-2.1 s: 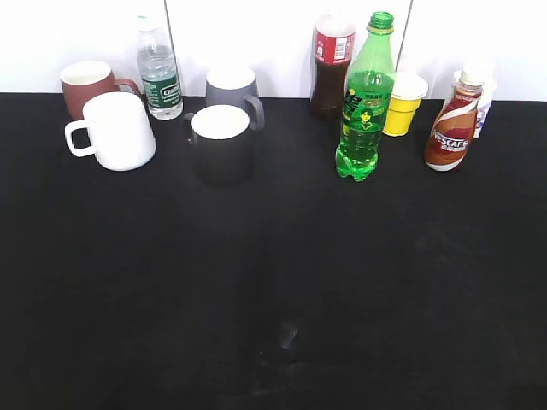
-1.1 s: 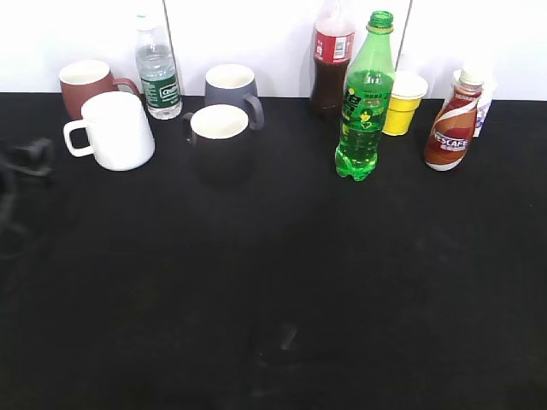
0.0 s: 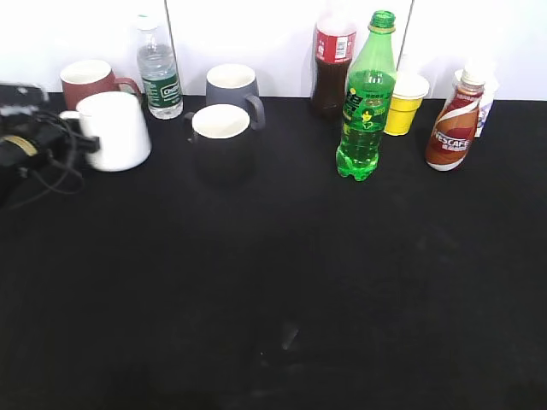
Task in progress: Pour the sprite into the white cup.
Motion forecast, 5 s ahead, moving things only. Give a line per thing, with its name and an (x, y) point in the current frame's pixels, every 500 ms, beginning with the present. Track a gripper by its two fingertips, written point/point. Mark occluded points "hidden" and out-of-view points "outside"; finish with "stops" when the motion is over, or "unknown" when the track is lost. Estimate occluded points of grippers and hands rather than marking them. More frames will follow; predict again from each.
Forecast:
white mug: (111, 132) (92, 134) (73, 137) (65, 138) (75, 144) (158, 175) (163, 178) (166, 182) (167, 185) (167, 187) (143, 162)
green sprite bottle: (366, 101) (366, 101) (366, 101) (367, 99) (358, 72) (242, 55) (250, 66) (242, 61) (239, 55) (239, 53) (263, 27)
robot's left gripper: (76, 122)/(80, 122) (14, 117)/(19, 117) (18, 116)/(23, 117) (17, 115)/(22, 115) (34, 115)/(39, 117) (129, 137)/(134, 139) (136, 135)/(140, 137) (140, 137)/(144, 140) (142, 139)/(146, 142) (142, 140)/(146, 143) (127, 132)/(131, 134)
robot's right gripper: outside outside (374, 132)/(421, 123) (337, 135)/(376, 127) (334, 99)/(358, 89) (260, 90)/(269, 57) (285, 57)/(287, 23) (287, 37)/(287, 3) (286, 27)/outside (286, 26)/outside (281, 36)/(294, 3)

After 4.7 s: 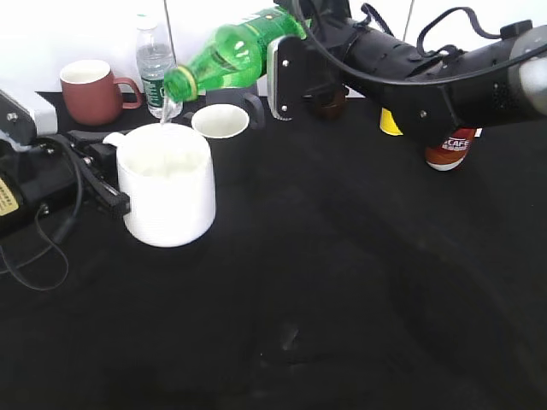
white mug: (165, 184) (127, 145) (124, 132) (124, 126) stops
green sprite bottle: (238, 52) (282, 9) (289, 13) (293, 15) (320, 42) (345, 76) (342, 90) stops
robot's left gripper: (139, 139)/(143, 141) (76, 113)/(81, 114) (76, 106)/(80, 106) (83, 111)/(99, 112) (50, 111)/(76, 114) (45, 83)/(72, 88) (46, 83)/(72, 87) (62, 96)/(86, 101) (19, 267)/(56, 280) outside outside
robot's right gripper: (286, 27)/outside (276, 37)/(300, 17) (277, 43)/(302, 27) (277, 42)/(303, 28) (308, 51)/(334, 44) (327, 116)/(350, 112) (318, 118)/(354, 111) (333, 140)/(372, 134) (407, 199)/(458, 189) (305, 116)/outside outside

